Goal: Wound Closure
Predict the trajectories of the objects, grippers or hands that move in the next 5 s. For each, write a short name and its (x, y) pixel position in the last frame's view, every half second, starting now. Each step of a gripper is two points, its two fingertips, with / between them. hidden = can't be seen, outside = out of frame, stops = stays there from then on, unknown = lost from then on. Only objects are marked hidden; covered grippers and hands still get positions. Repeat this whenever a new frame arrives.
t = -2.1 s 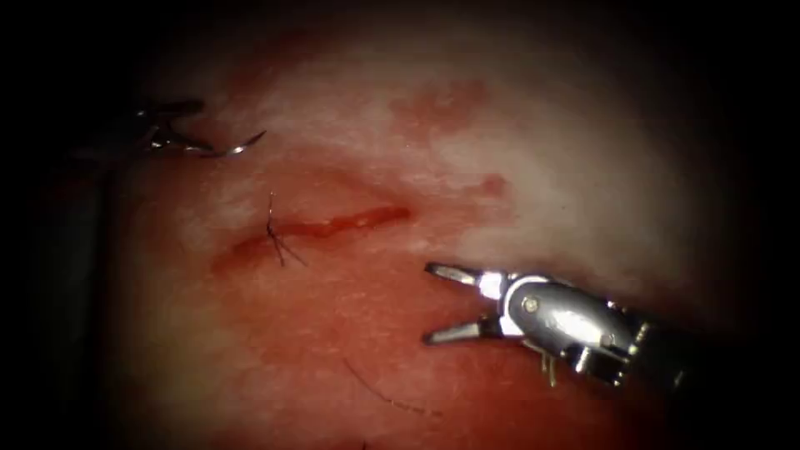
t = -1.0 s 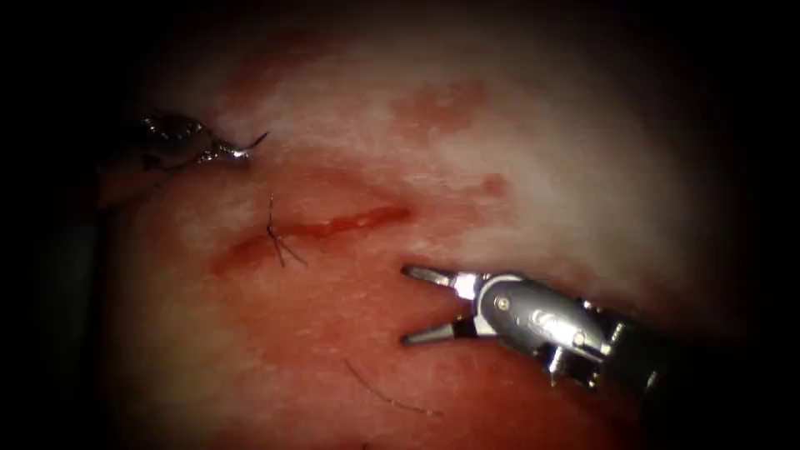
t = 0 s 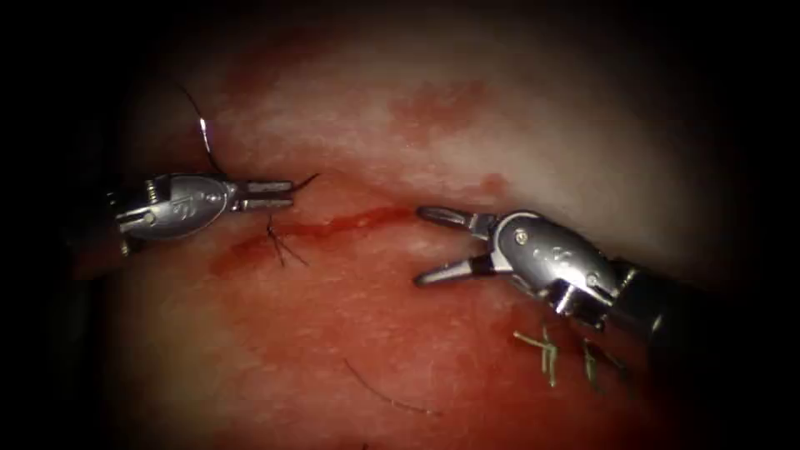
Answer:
curved suture needle: (246, 181) (315, 240) (323, 243) (326, 244) (334, 245) (344, 246) (362, 230) (363, 205) (348, 186) (326, 172) (315, 167)
left gripper: (294, 186)/(294, 202) (361, 260)/(358, 278) (366, 274)/(360, 291) (366, 279)/(361, 295) (360, 259)/(344, 308) (352, 237)/(323, 323) (335, 228)/(321, 291) (323, 223)/(322, 242) (332, 239)/(333, 251) (331, 250)/(332, 262) (325, 251)/(327, 265)
right gripper: (418, 211)/(415, 280) (410, 175)/(414, 235) (362, 172)/(374, 223) (322, 179)/(337, 228) (315, 184)/(326, 220) (312, 187)/(318, 209) (331, 174)/(334, 189) (338, 151)/(340, 169) (322, 133)/(325, 152) (300, 127)/(301, 145) (290, 126)/(291, 144)

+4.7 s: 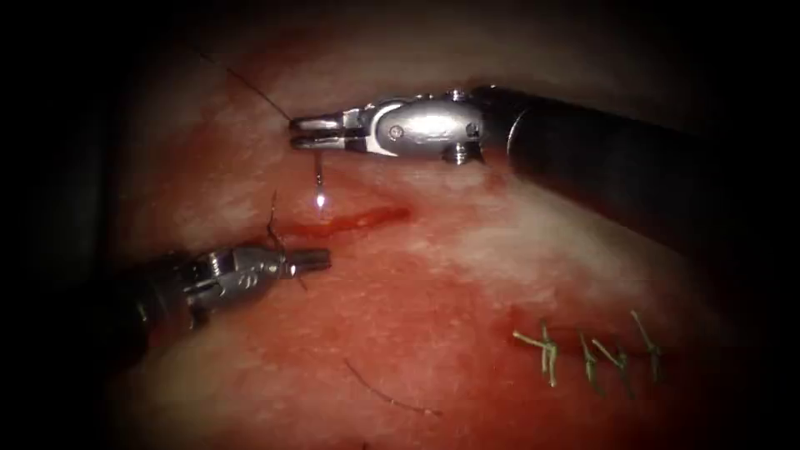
curved suture needle: (318, 167) (314, 167) (310, 166) (308, 176) (311, 181) (310, 183) (308, 190) (312, 209) (312, 190) (315, 179) (308, 179)
left gripper: (329, 252)/(330, 265) (323, 250)/(324, 264) (317, 247)/(319, 264) (317, 248)/(318, 264) (316, 250)/(318, 267) stops
right gripper: (290, 125)/(291, 143) (289, 127)/(291, 144) (289, 128)/(291, 146) (288, 141)/(291, 159) (291, 151)/(294, 167) (290, 155)/(292, 172) (290, 166)/(292, 182) (294, 189)/(296, 204) (294, 166)/(298, 184) (296, 153)/(299, 170) (288, 155)/(290, 172)

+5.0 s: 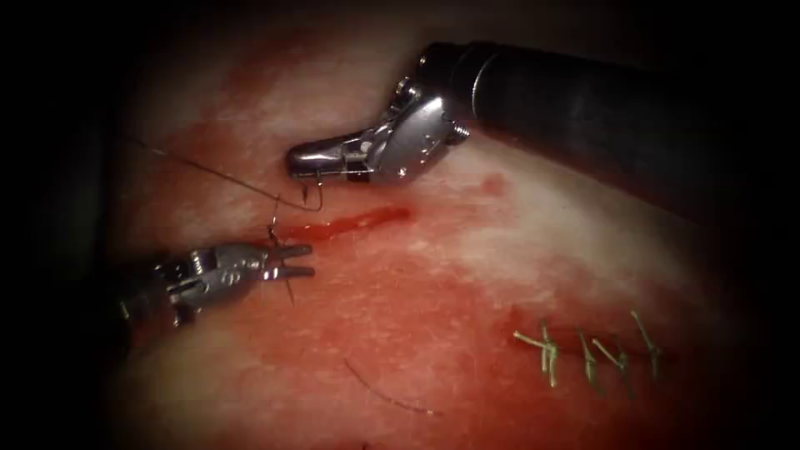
curved suture needle: (308, 179) (310, 190) (309, 226) (311, 243) (315, 245) (313, 247) (305, 247) (308, 245) (308, 244) (307, 255) (312, 255)
left gripper: (311, 250)/(314, 271) (310, 250)/(312, 273) (310, 250)/(312, 274) (309, 250)/(312, 274) (308, 251)/(312, 274) (307, 255)/(310, 278) (309, 264)/(311, 287) (304, 284)/(306, 302) stops
right gripper: (288, 155)/(290, 172) (290, 169)/(292, 186) (289, 204)/(291, 221) (294, 225)/(296, 240) (298, 228)/(301, 243) (295, 229)/(298, 246) (286, 229)/(288, 248) (290, 222)/(291, 243) (287, 217)/(288, 237) (282, 230)/(284, 256) (288, 227)/(291, 256)

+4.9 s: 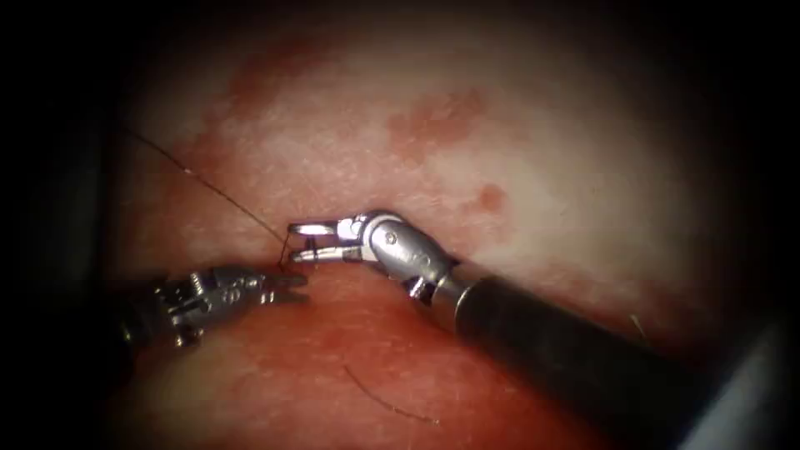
curved suture needle: (312, 256) (310, 252) (306, 251) (305, 253) (307, 255) (310, 277) (311, 281) (302, 259) (308, 236) (310, 220) (310, 207)
right gripper: (289, 229)/(291, 257) (287, 220)/(289, 249) (282, 222)/(285, 250) (280, 226)/(282, 255) (285, 229)/(287, 257) (288, 263)/(293, 283) (292, 268)/(298, 285) (279, 247)/(284, 262) (290, 217)/(294, 234) (294, 199)/(297, 216) (292, 184)/(296, 201)

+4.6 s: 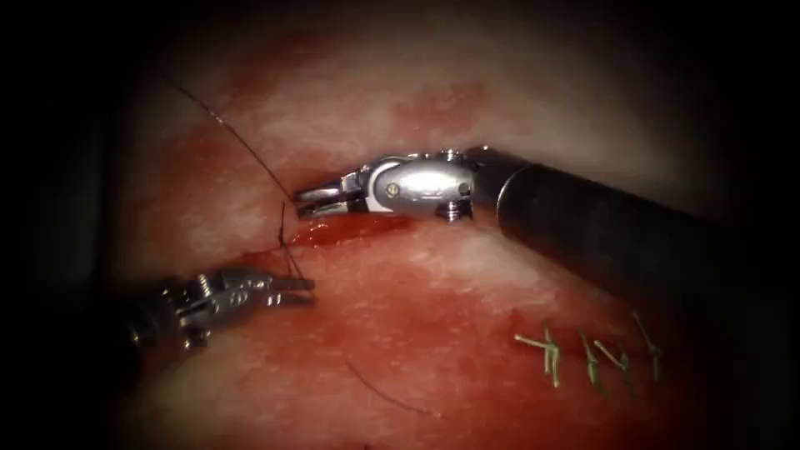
curved suture needle: (310, 217) (310, 205) (310, 193) (309, 188) (308, 188) (307, 187) (304, 185) (300, 182) stops
right gripper: (294, 196)/(298, 212) (292, 181)/(295, 198) (290, 165)/(293, 183) (288, 158)/(292, 177) (287, 157)/(291, 176) (285, 156)/(289, 175) (280, 154)/(284, 173) (273, 142)/(278, 160) (271, 138)/(278, 157) (260, 137)/(268, 157) (261, 134)/(268, 153)

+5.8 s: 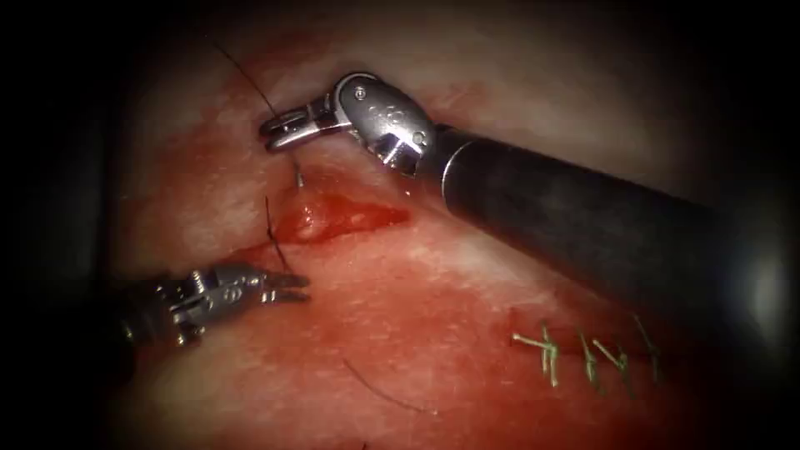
curved suture needle: (299, 183) (296, 180) (300, 188) (306, 211) (314, 241) (316, 233) (314, 225) (314, 229) (315, 229) (311, 226) (307, 223)
left gripper: (309, 281)/(310, 297) (309, 280)/(310, 297) (309, 281)/(312, 297) (310, 281)/(312, 297) (308, 280)/(310, 297) (305, 271)/(308, 292) (338, 241)/(340, 284) (330, 254)/(335, 294) (331, 246)/(334, 314) (336, 247)/(337, 291) (340, 249)/(341, 268)
right gripper: (261, 129)/(268, 148) (255, 120)/(261, 138) (258, 123)/(263, 140) (266, 159)/(272, 177) (276, 193)/(285, 215) (290, 177)/(308, 219) (342, 122)/(352, 161) (344, 124)/(354, 164) (341, 135)/(352, 174) stops

